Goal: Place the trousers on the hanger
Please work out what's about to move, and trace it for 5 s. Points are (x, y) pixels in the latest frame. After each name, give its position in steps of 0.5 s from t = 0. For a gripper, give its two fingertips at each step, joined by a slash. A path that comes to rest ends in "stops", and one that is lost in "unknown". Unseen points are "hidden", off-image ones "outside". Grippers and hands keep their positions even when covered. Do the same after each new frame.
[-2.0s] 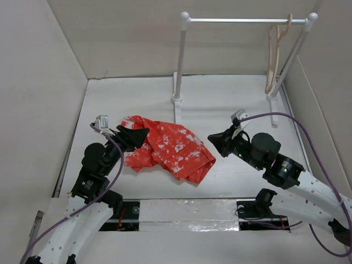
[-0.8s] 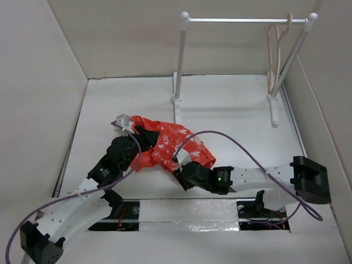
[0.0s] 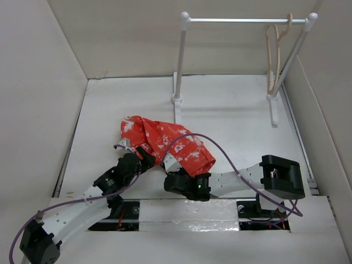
red and white trousers: (167, 147) (167, 147) (167, 147) (170, 147) (194, 146) (211, 143) (210, 140) (212, 139) (207, 136) (216, 140) (216, 142)
robot's left gripper: (142, 163)/(154, 157) (145, 161)/(153, 156) (145, 161)/(152, 157) (149, 156)/(151, 155) (169, 151)/(179, 152) (149, 142)/(162, 137) (146, 155)/(156, 147) (159, 148)/(162, 145) (161, 121)/(162, 121) (191, 122)/(210, 122) (164, 137)/(178, 134)
robot's right gripper: (176, 174)/(176, 174) (172, 174)/(181, 168) (179, 177)/(179, 177) (189, 160)/(189, 160) (252, 120)/(252, 120) (234, 122)/(246, 123) (186, 161)/(194, 155) (177, 164)/(189, 157) (183, 160)/(190, 155) (202, 151)/(214, 149) (230, 146)/(231, 146)

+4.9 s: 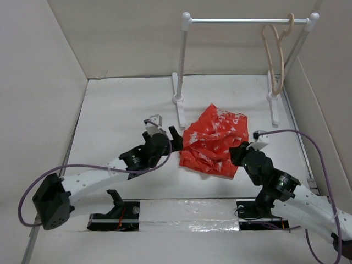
red and white trousers: (216, 142) (216, 142) (216, 142) (216, 142) (216, 142) (212, 135) (208, 131) (207, 139) (206, 144) stops
robot's left gripper: (164, 141)/(182, 138) (176, 149)/(188, 148) (183, 141)/(193, 140) (188, 137)/(189, 137) (183, 135)/(184, 135) (144, 106)/(146, 106) (98, 80)/(101, 77) (131, 115)/(144, 108) (153, 141)/(155, 141) (163, 152)/(169, 151) (170, 149)/(173, 149)
robot's right gripper: (229, 147)/(230, 148) (229, 145)/(240, 147) (237, 149)/(246, 154) (238, 148)/(245, 154) (240, 148)/(240, 148) (256, 135)/(256, 135) (271, 138)/(271, 138) (262, 127)/(273, 132) (188, 162)/(188, 162) (198, 148)/(198, 148) (204, 157)/(205, 157)

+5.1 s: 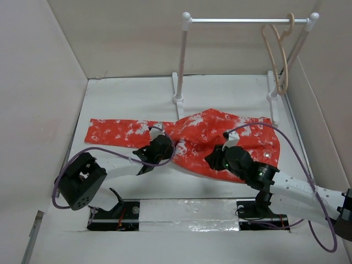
red and white trousers: (206, 144) (192, 149) (183, 153) (185, 153) (191, 151) (197, 150) (199, 150) (201, 150) stops
robot's left gripper: (170, 149)/(172, 148) (145, 137)/(146, 136) (140, 147)/(141, 146) (144, 148)/(146, 147) (142, 152)/(143, 151) (92, 155)/(97, 146) (106, 137)/(116, 126) (113, 134)/(123, 119) (106, 141)/(116, 126) (106, 133)/(116, 122) (110, 129)/(111, 128)
robot's right gripper: (206, 157)/(210, 156) (230, 144)/(242, 149) (245, 140)/(256, 149) (246, 139)/(246, 139) (288, 119)/(288, 119) (290, 116)/(294, 127) (265, 121)/(266, 122) (221, 145)/(221, 145) (209, 149)/(218, 147) (199, 147)/(209, 144) (198, 145)/(201, 144)

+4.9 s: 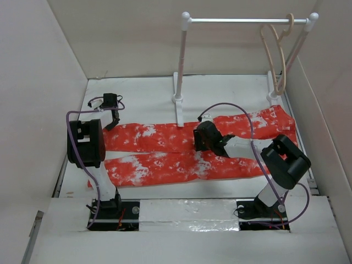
red and white trousers: (202, 150) (202, 150) (202, 150) (203, 151) (205, 150) (207, 150) (207, 148) (196, 148) (186, 148) stops
robot's left gripper: (109, 129)/(111, 127) (113, 137)/(115, 136) (110, 130)/(111, 128) (117, 134)/(119, 132) (126, 132)/(127, 131) (112, 90)/(113, 89) (97, 104)/(98, 102) (83, 103)/(92, 94) (144, 102)/(155, 96) (132, 125)/(136, 122) (118, 117)/(123, 114)
robot's right gripper: (196, 145)/(203, 143) (206, 149)/(206, 149) (197, 143)/(213, 141) (195, 147)/(210, 146) (202, 148)/(217, 147) (200, 137)/(215, 136) (209, 131)/(224, 131) (214, 130)/(224, 131) (244, 127)/(253, 132) (172, 154)/(177, 151) (129, 168)/(138, 160)

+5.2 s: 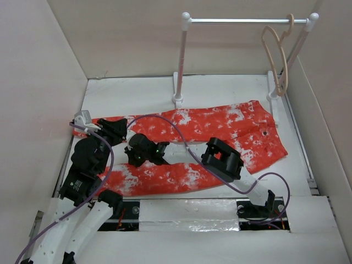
red and white trousers: (186, 148) (190, 139) (190, 137) (190, 137) (190, 137) (190, 137) (191, 137) (192, 137) (193, 137) stops
robot's left gripper: (121, 121)/(126, 118) (121, 130)/(130, 123) (112, 147)/(120, 135) (93, 157)/(95, 147) (93, 149)/(94, 146) (91, 147)/(92, 142) (92, 149)/(93, 146) (87, 130)/(88, 128) (88, 124)/(89, 123) (99, 124)/(100, 123) (98, 125)/(99, 124)
robot's right gripper: (130, 162)/(130, 162) (127, 125)/(130, 123) (157, 131)/(157, 131) (193, 136)/(193, 135) (193, 139)/(194, 139) (195, 138)/(196, 137) (196, 137)/(196, 137) (213, 129)/(219, 129) (259, 134)/(265, 139) (275, 151)/(280, 164) (273, 162)/(273, 162)

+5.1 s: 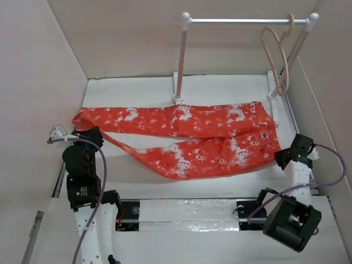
red and white trousers: (195, 139) (199, 140) (194, 138) (190, 130) (190, 125) (190, 122) (190, 118) (190, 117) stops
robot's left gripper: (96, 127)/(97, 126) (79, 130)/(80, 128) (88, 139)/(88, 138) (82, 129)/(83, 127) (82, 122)/(83, 120) (86, 113)/(87, 112) (92, 104)/(92, 103) (93, 97)/(94, 96) (83, 102)/(84, 101) (91, 99)/(92, 97) (84, 102)/(93, 88)
robot's right gripper: (277, 158)/(277, 158) (289, 150)/(289, 150) (290, 140)/(290, 140) (288, 120)/(288, 120) (278, 111)/(278, 111) (271, 107)/(271, 107) (266, 105)/(266, 105) (264, 103)/(264, 103) (269, 103)/(269, 103) (264, 97)/(264, 97) (259, 88)/(265, 100)

